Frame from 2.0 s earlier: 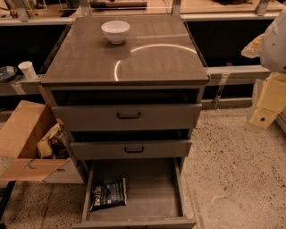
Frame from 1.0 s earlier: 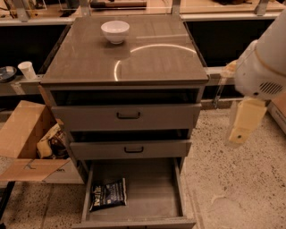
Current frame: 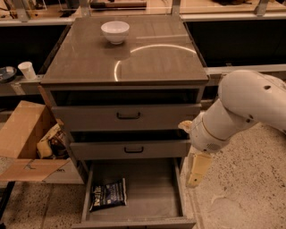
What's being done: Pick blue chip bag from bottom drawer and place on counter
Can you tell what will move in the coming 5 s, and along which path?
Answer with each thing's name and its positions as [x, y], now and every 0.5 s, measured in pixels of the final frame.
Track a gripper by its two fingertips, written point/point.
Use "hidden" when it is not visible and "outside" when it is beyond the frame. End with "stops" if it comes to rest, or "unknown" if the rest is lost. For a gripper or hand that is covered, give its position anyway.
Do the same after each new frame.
robot gripper: [191, 187]/[179, 126] [183, 193]/[172, 135] [174, 199]/[165, 145] [163, 209]/[156, 161] [152, 220]/[147, 176] [148, 218]/[143, 176] [136, 212]/[133, 174] [128, 210]/[126, 174] [122, 209]/[121, 175] [118, 209]/[119, 176] [117, 209]/[118, 176]

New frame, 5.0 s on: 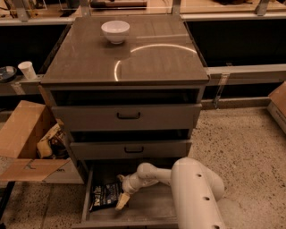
blue chip bag: [109, 195] [108, 197] [106, 197] [108, 193] [112, 190] [113, 189] [114, 188] [116, 183] [111, 186] [107, 185] [112, 159]
robot gripper: [117, 209]/[118, 176] [114, 205]/[115, 179] [112, 200]/[113, 184] [115, 195]/[117, 185] [120, 192]/[122, 184] [121, 192]/[123, 183] [122, 191]/[124, 182] [126, 185]/[126, 177] [124, 187]/[123, 178] [122, 185]/[120, 175] [126, 161]/[125, 151]

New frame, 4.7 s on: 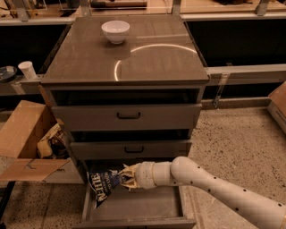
blue chip bag: [106, 184] [114, 147] [119, 126] [121, 114] [128, 88] [138, 57] [148, 40] [155, 33] [158, 33] [157, 39] [156, 48]
robot gripper: [121, 184]/[119, 174] [129, 149]/[128, 139] [133, 130]/[133, 120] [135, 119]/[136, 108] [141, 95]/[143, 84] [151, 67]/[155, 55] [160, 52]/[165, 41] [165, 45]/[172, 36] [168, 45]/[174, 36] [165, 51]/[176, 35] [160, 64]/[185, 24]

